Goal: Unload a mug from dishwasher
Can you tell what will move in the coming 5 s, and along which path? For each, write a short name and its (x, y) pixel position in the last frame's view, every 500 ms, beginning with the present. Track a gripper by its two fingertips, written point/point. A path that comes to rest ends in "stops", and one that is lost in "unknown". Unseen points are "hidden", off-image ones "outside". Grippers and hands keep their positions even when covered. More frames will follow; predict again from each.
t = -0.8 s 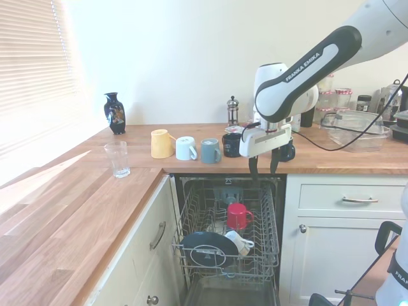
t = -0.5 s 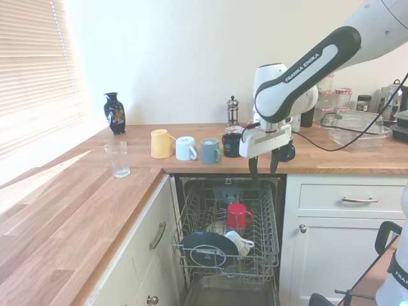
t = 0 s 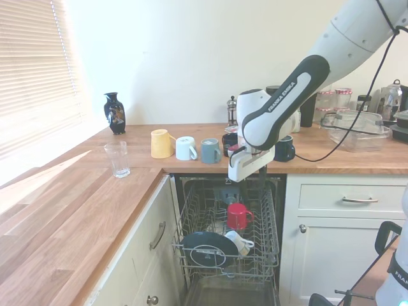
gripper: (260, 189)/(246, 199) (259, 198)/(248, 209) (258, 204)/(249, 216) (255, 209)/(247, 222) (249, 213)/(243, 226) (248, 212)/(243, 226) (248, 214)/(243, 228) (246, 217)/(242, 231) (247, 217)/(242, 232) (247, 218)/(244, 230) (249, 220)/(247, 225)

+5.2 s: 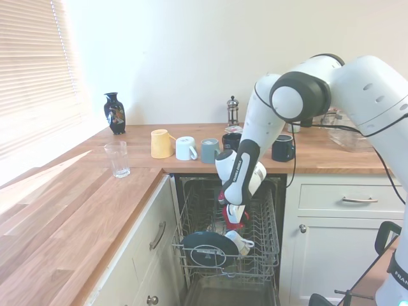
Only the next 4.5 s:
red mug: (235, 217) (234, 217) (231, 212) (224, 200) (219, 182) (223, 166) (232, 157) (244, 156) stops
gripper: (246, 221)/(245, 223) (245, 222)/(245, 223) (242, 216)/(241, 217) (232, 205)/(232, 206) (231, 186)/(230, 188) (234, 166)/(233, 167) (243, 163)/(242, 165) (254, 164)/(253, 165) (253, 163)/(251, 164) (250, 164)/(249, 165)

